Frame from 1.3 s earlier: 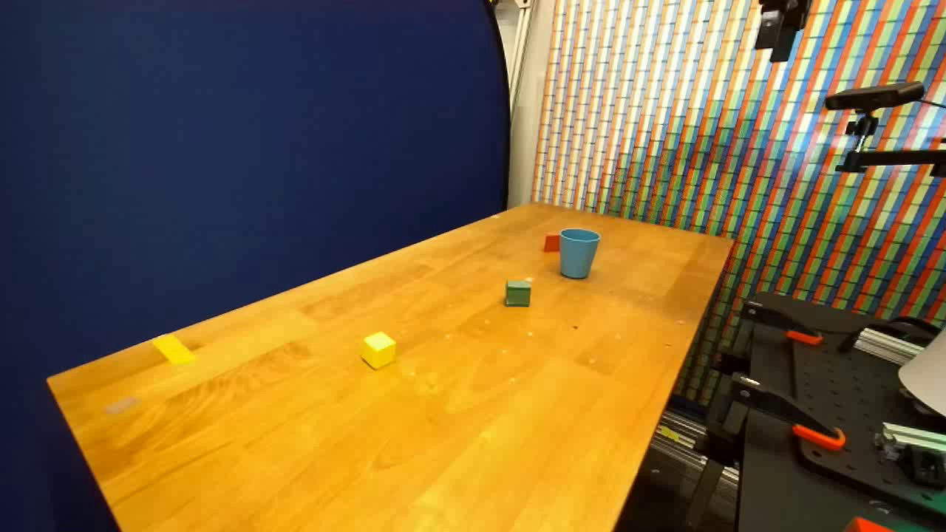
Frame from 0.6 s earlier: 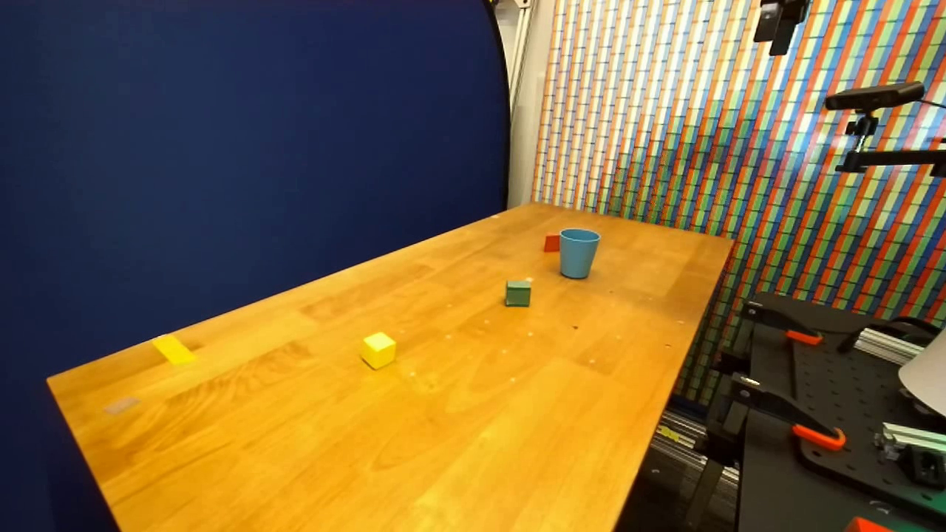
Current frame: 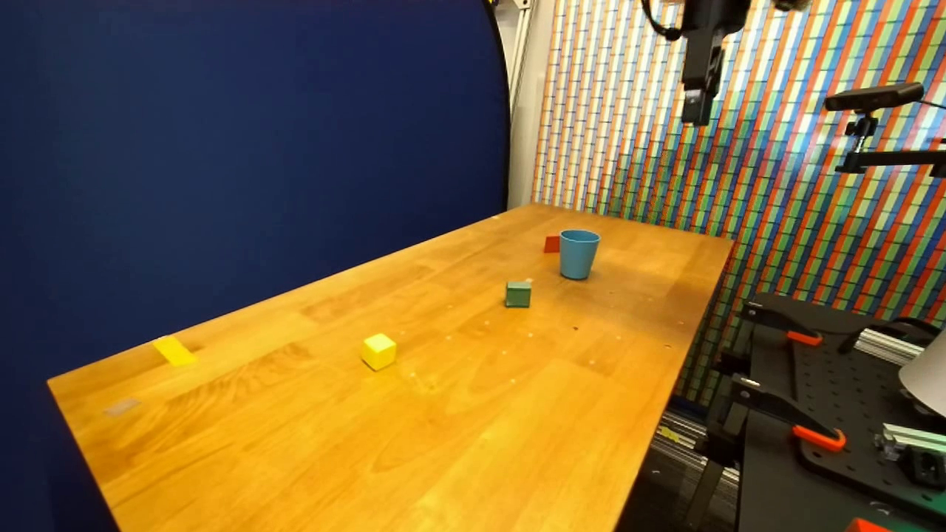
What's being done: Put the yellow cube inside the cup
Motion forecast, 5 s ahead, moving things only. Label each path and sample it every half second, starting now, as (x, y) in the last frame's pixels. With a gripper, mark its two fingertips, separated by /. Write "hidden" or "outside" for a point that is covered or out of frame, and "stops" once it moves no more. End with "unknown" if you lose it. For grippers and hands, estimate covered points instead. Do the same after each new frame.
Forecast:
yellow cube: (378, 350) (378, 350) (378, 350) (378, 350) (378, 350) (378, 350) (388, 336) (422, 299) (478, 255) (534, 211) (566, 205)
gripper: (698, 127)/(689, 125) (599, 221)/(600, 235) (497, 292)/(500, 315) (438, 317)/(439, 342) (406, 337)/(406, 366) (382, 345)/(383, 376) (376, 348)/(376, 366) (422, 292)/(421, 308) (486, 222)/(481, 234) (552, 184)/(544, 193) (568, 209)/(559, 217)

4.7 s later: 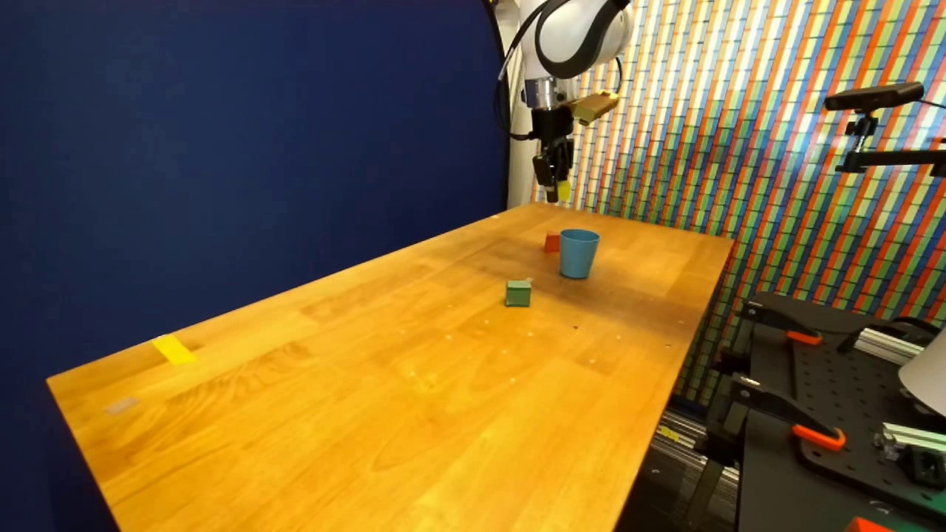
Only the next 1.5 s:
yellow cube: (560, 191) (571, 209) (579, 215) (581, 222)
gripper: (563, 193)/(555, 202) (573, 213)/(564, 221) (585, 219)/(574, 225) (586, 221)/(569, 229)

